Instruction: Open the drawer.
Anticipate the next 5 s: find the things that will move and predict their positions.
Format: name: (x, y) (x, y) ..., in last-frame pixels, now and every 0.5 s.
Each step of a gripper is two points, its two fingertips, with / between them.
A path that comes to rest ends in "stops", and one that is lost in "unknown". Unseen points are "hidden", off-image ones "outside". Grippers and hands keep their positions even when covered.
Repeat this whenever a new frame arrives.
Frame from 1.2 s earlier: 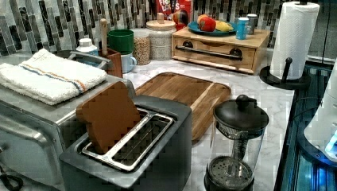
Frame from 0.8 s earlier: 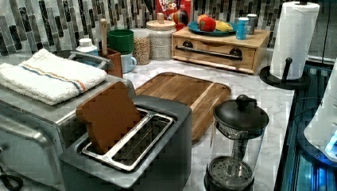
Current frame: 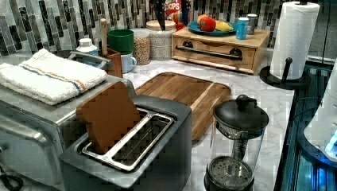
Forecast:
black robot gripper: (163, 30)/(177, 23) (175, 30)/(188, 23) (187, 30)/(200, 24) (197, 32)/(209, 26) (201, 37)/(212, 31) (198, 42)/(208, 35) (199, 49)/(208, 41) (199, 56)/(209, 47) (200, 63)/(210, 54) (199, 65)/(210, 56) (195, 64)/(210, 56)

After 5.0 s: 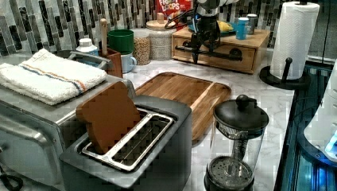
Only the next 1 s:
wooden drawer with black handle: (218, 47) (215, 50) (206, 59)
black robot gripper: (195, 64)/(210, 56) (188, 69)/(204, 61) (176, 82)/(191, 73)

